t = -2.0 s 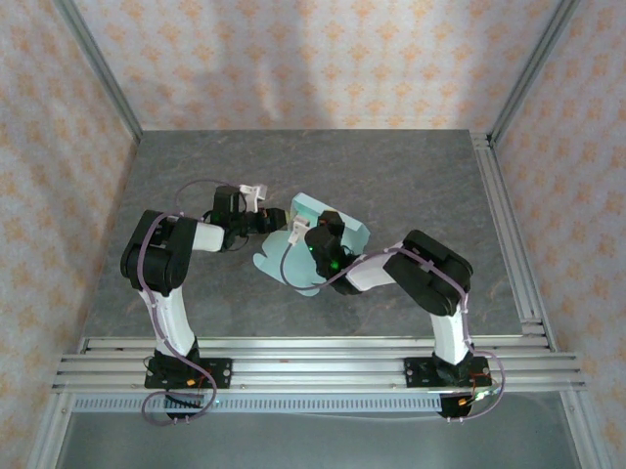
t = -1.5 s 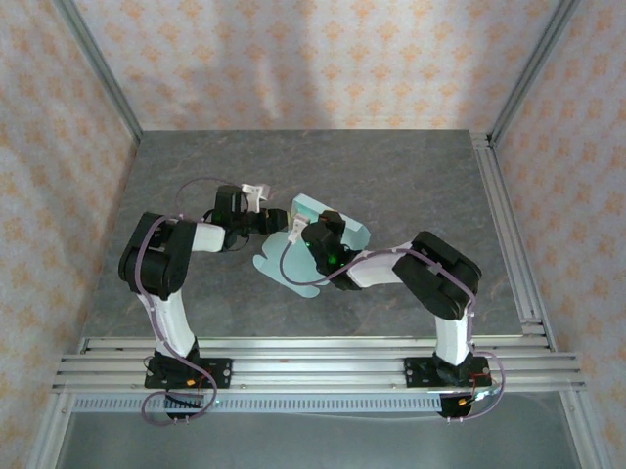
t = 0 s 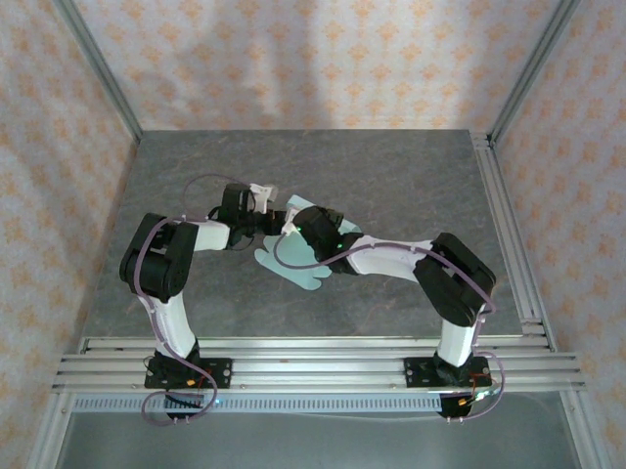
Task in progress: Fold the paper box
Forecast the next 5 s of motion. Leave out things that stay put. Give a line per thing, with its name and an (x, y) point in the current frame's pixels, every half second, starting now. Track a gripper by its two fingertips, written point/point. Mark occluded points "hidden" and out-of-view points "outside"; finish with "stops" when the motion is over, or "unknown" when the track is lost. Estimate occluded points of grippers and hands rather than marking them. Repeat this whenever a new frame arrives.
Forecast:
mint green paper box: (308, 241) (306, 238) (304, 235) (303, 233) stops
robot's left gripper: (285, 219)/(295, 220) (287, 219)/(296, 220) (285, 216)/(294, 216) (283, 213)/(292, 213) (280, 213)/(291, 213) (278, 211)/(289, 211) (282, 209)/(289, 209) (283, 209)/(289, 209) (271, 209)/(282, 208) (273, 209)/(283, 208) (285, 206)/(294, 206)
robot's right gripper: (323, 213)/(323, 213) (320, 214)/(320, 214) (319, 209)/(319, 209) (317, 207)/(317, 207) (314, 207)/(314, 207) (313, 204)/(313, 204) (317, 203)/(317, 203) stops

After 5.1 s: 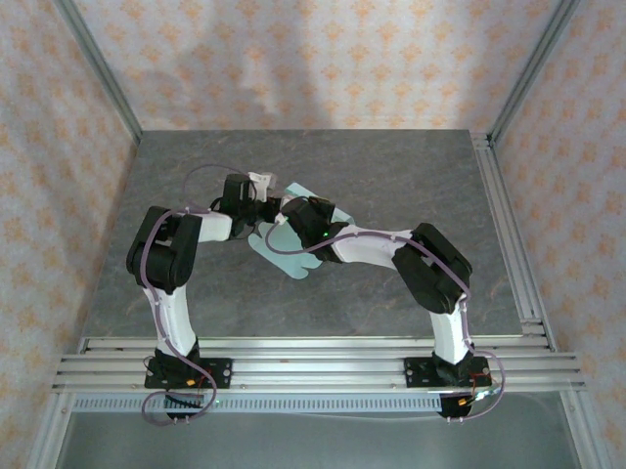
mint green paper box: (301, 230) (301, 228) (301, 227) (304, 227) (313, 229) (318, 233) (320, 237) stops
robot's left gripper: (284, 205)/(293, 206) (285, 204)/(292, 204) (288, 204)/(290, 204) (288, 208)/(290, 208) (290, 208)/(291, 208) (300, 215)/(300, 216) (301, 218)/(302, 218) (302, 219)/(303, 220) (301, 219)/(307, 221) (304, 219)/(305, 220) (298, 221)/(308, 224)
robot's right gripper: (320, 203)/(320, 203) (318, 203)/(318, 203) (316, 206)/(317, 202) (301, 220)/(313, 200) (310, 195)/(332, 185) (331, 172)/(351, 176) (317, 199)/(335, 205) (312, 199)/(327, 206) stops

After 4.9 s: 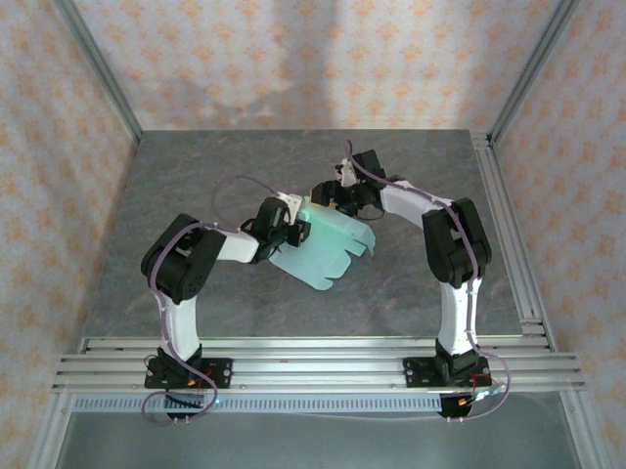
mint green paper box: (321, 242) (319, 245) (318, 250) (314, 252) (319, 250) (323, 247) (324, 246) (321, 244) (325, 219) (325, 203) (325, 191)
robot's left gripper: (298, 222)/(308, 225) (297, 223)/(305, 226) (293, 220)/(302, 223) (297, 220)/(301, 222) (302, 223)/(302, 223) (305, 221)/(305, 221) (310, 216)/(310, 216) (309, 214)/(309, 214) (300, 201)/(300, 201) (298, 192)/(298, 191) (302, 183)/(302, 183)
robot's right gripper: (311, 202)/(326, 209) (311, 205)/(325, 213) (309, 212)/(323, 220) (309, 214)/(322, 223) (310, 211)/(323, 221) (336, 191)/(349, 202) (320, 204)/(328, 209) (318, 201)/(326, 207) (357, 176)/(368, 187) (383, 188)/(392, 200) (368, 176)/(372, 185)

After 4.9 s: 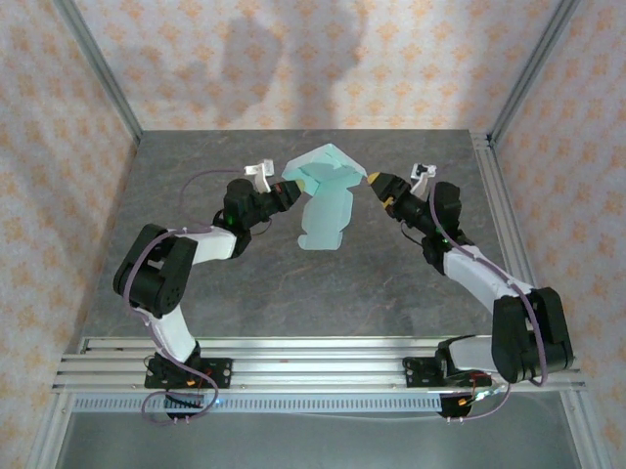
mint green paper box: (326, 191) (324, 190) (321, 189) (322, 191) (322, 194) (321, 196) (319, 193) (304, 195) (302, 197) (301, 199) (299, 201)
robot's left gripper: (302, 183)/(302, 183) (302, 183)/(302, 183) (300, 183)/(300, 183) (300, 182)/(300, 182) (299, 186)/(299, 186) (298, 187)/(298, 187) (289, 189)/(289, 189) (270, 190)/(270, 190) (268, 190)/(268, 190) (267, 192)/(267, 192) (265, 195)/(265, 195)
robot's right gripper: (370, 178)/(375, 187) (356, 175)/(359, 182) (347, 174)/(351, 180) (343, 177)/(347, 183) (346, 187)/(347, 188) (347, 189)/(347, 189) (356, 179)/(366, 189) (335, 160)/(352, 165) (295, 156)/(315, 157) (300, 160)/(312, 161) (301, 163)/(308, 164)

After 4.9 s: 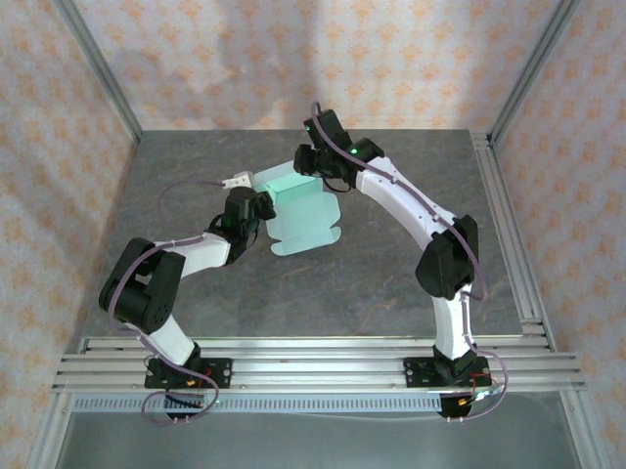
mint green paper box: (299, 201) (299, 202) (303, 202) (306, 202) (310, 202) (310, 204) (309, 205) (309, 207) (307, 210) (313, 206) (315, 203)
robot's left gripper: (265, 194)/(266, 194) (265, 196)/(265, 196) (265, 195)/(265, 195) (264, 196)/(264, 195) (278, 195)/(279, 195) (288, 188)/(288, 188) (288, 190)/(288, 190) stops
robot's right gripper: (300, 163)/(310, 164) (301, 163)/(305, 163) (301, 163)/(301, 164) (304, 162)/(325, 163) (356, 142)/(370, 144) (342, 165)/(348, 165) (325, 182)/(333, 178) (319, 188)/(331, 179) (318, 195)/(330, 184) (324, 185)/(334, 178) (326, 171)/(333, 167)

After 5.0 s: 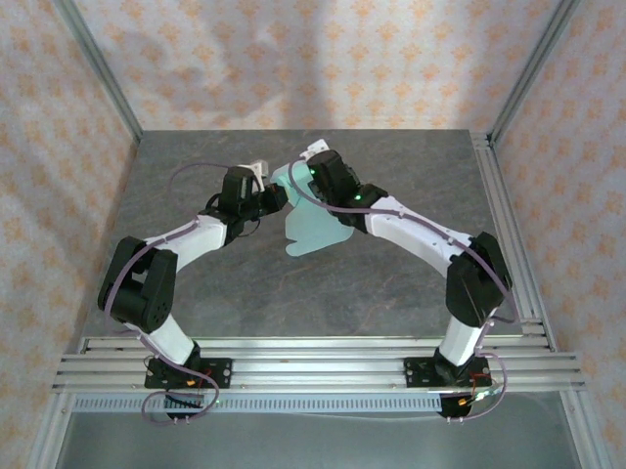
mint green paper box: (315, 203) (317, 201) (317, 199) (316, 197) (310, 196) (303, 213) (289, 237) (272, 251) (263, 249) (266, 248) (268, 249)
robot's left gripper: (286, 193)/(287, 193) (286, 194)/(286, 194) (287, 193)/(287, 193) (287, 191)/(287, 191) (280, 190)/(280, 190) (271, 198)/(271, 197) (266, 223)/(266, 223) (246, 235)/(246, 236) (237, 236)/(237, 236) (240, 237)/(240, 237) (239, 227)/(254, 236)
robot's right gripper: (326, 171)/(333, 167) (332, 166)/(335, 164) (335, 161)/(336, 161) (333, 159)/(335, 158) (318, 163)/(350, 149) (336, 169)/(373, 162) (337, 181)/(371, 177) (335, 192)/(364, 194) (336, 200)/(365, 201) stops

